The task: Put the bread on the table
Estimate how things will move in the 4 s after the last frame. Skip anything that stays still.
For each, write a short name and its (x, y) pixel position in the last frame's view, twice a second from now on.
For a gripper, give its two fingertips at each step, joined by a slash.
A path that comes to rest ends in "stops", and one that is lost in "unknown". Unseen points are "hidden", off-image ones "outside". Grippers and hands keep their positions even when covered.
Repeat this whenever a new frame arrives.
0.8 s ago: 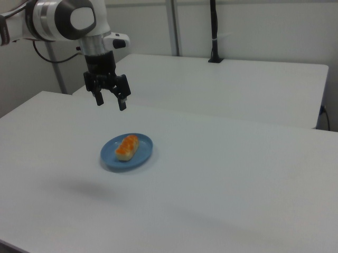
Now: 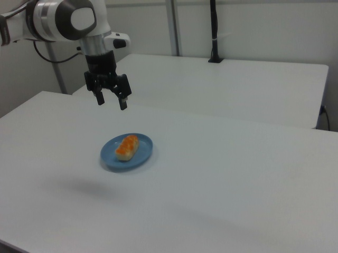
bread roll with orange top: (127, 148) (127, 148) (127, 148) (128, 148) (129, 148) (133, 139) (161, 153) (184, 166) (184, 167)
gripper: (123, 109)/(103, 105) (133, 118)/(113, 114) (136, 145)/(117, 142) (137, 152)/(118, 148) (132, 152)/(124, 150) (134, 141)/(127, 140) (180, 155)/(170, 154) (195, 160)/(172, 158) (153, 122)/(131, 120)

